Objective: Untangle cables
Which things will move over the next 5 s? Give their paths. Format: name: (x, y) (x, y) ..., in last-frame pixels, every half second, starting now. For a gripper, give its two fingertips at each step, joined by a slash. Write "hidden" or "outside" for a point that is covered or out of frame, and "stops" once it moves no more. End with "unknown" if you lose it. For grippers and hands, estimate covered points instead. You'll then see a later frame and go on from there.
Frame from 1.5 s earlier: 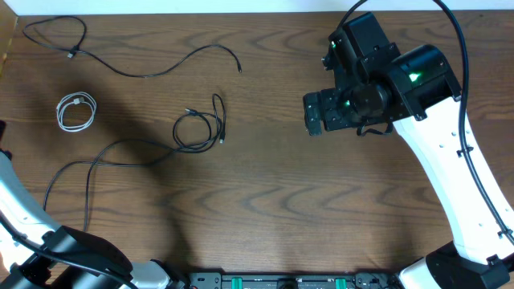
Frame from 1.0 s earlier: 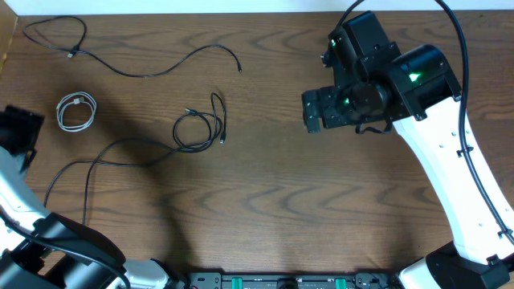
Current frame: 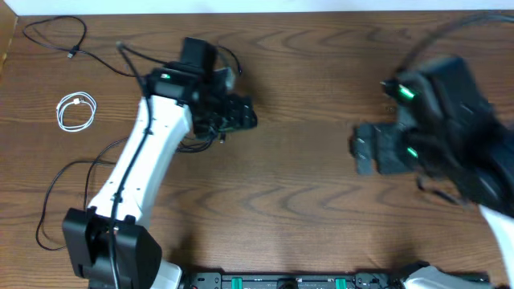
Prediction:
robot's left gripper: (225, 128)/(259, 124) (233, 132)/(271, 132) stops
robot's right gripper: (355, 145)/(411, 139) (394, 194)/(452, 187) (388, 203)/(444, 197) (388, 203)/(443, 198) (400, 202)/(457, 198) (419, 209)/(479, 212) (412, 186)/(468, 187) (387, 176)/(436, 171) (377, 166)/(423, 159) (384, 163)/(431, 160) (383, 163)/(429, 160)

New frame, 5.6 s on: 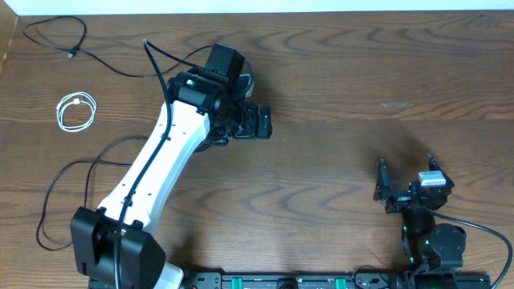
robot's left gripper: (233, 132)/(271, 132) (233, 132)/(271, 132) (233, 132)/(271, 132) (233, 132)/(271, 132) (233, 132)/(271, 132) (222, 146)/(261, 150) (168, 184)/(210, 183) (159, 184)/(200, 182) (154, 183)/(193, 178) (150, 163)/(190, 160) (148, 162)/(189, 159)

